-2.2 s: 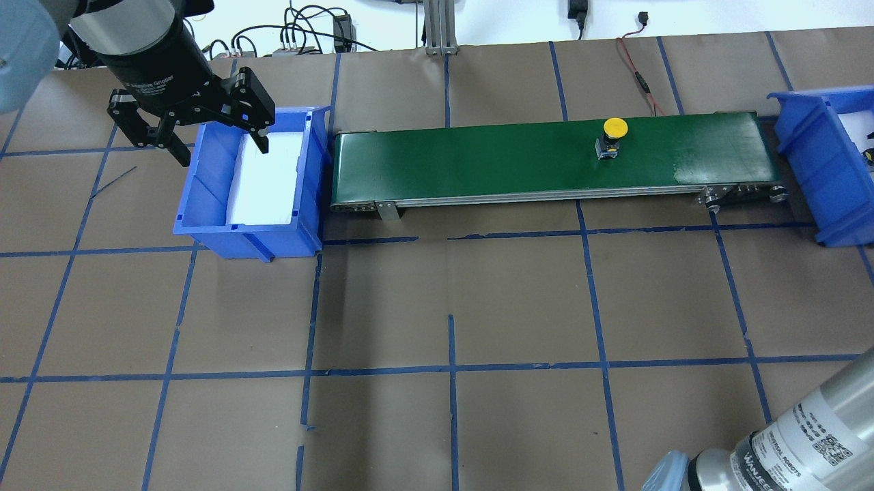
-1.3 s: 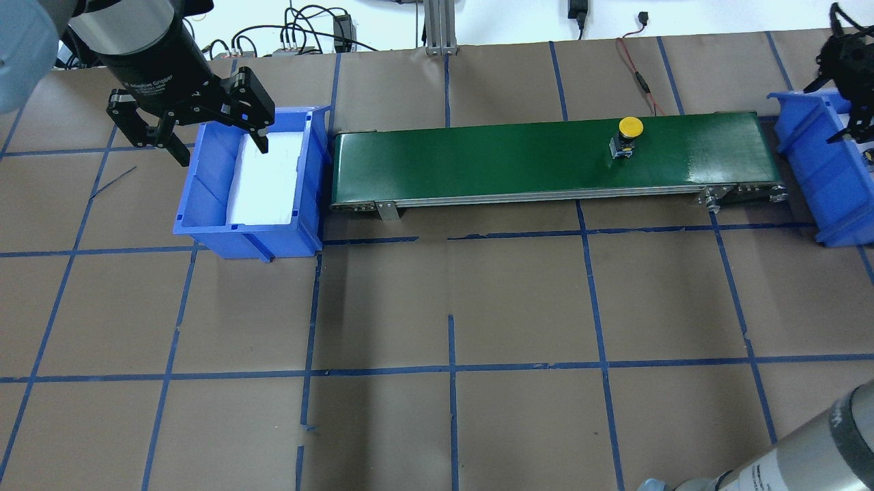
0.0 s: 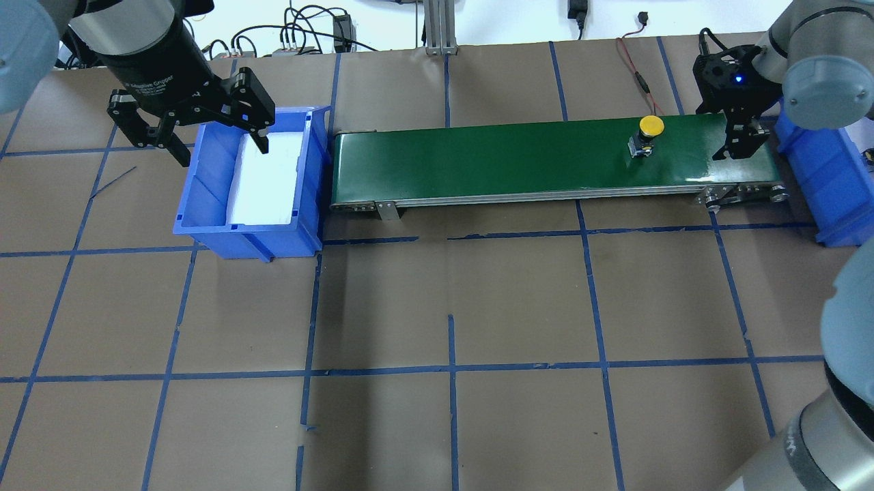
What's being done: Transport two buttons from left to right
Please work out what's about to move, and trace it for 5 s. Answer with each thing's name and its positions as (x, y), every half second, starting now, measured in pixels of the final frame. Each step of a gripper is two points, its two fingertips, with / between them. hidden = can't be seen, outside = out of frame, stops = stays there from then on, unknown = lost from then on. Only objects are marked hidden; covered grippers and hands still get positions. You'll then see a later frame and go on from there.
yellow push button: (646, 135) (649, 135) (661, 134) (667, 134) (675, 134) (684, 134) (688, 134) (694, 133) (718, 127) (823, 102) (873, 118)
robot's right gripper: (719, 156)/(704, 113) (716, 158)/(701, 115) (703, 158)/(691, 115) (692, 160)/(680, 117) (690, 160)/(679, 117) (690, 160)/(679, 118) (695, 162)/(684, 120) (694, 154)/(688, 129) (737, 124)/(731, 103) (859, 113)/(852, 91) outside/(870, 112)

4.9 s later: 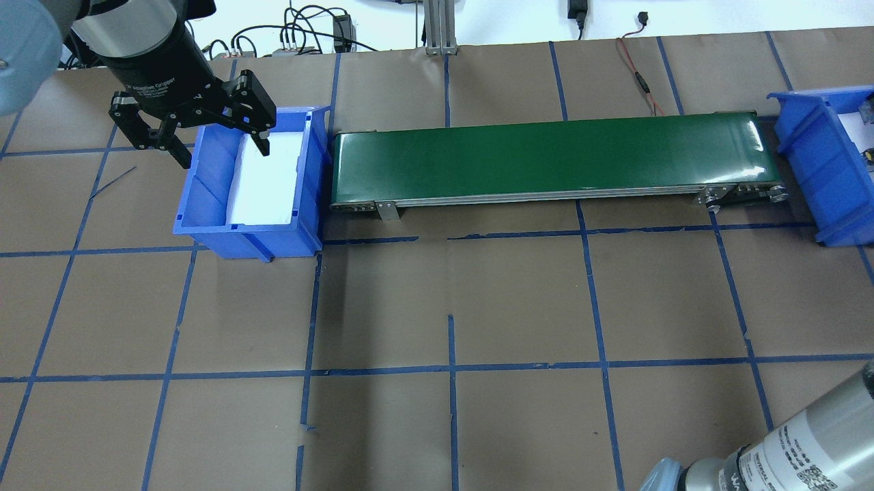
yellow push button: (873, 109) (873, 143) (870, 152) stops
robot's right gripper: outside/(873, 101) (871, 161)/(863, 141) (854, 175)/(846, 155) (863, 177)/(849, 139) outside outside outside outside (731, 186)/(742, 123) (610, 168)/(663, 121) (593, 125)/(669, 104)

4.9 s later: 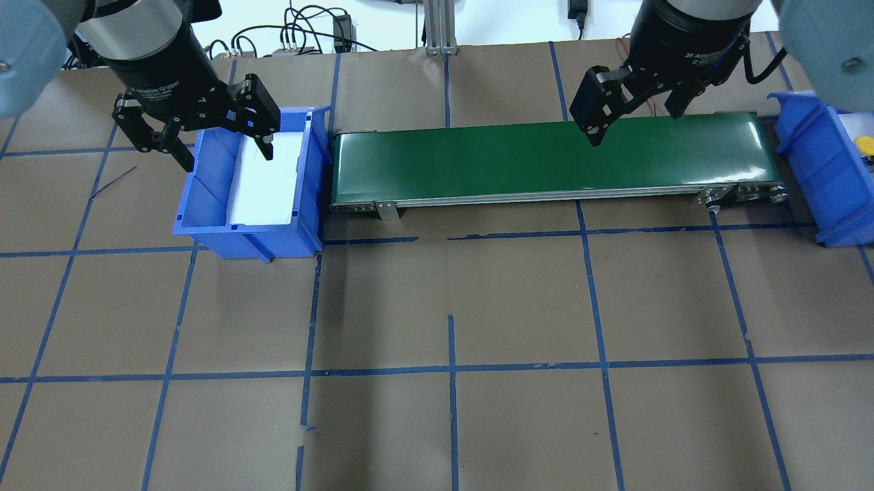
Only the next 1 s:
robot's right gripper: (594, 138)/(668, 113) (587, 114)/(665, 99) (581, 119)/(660, 115)

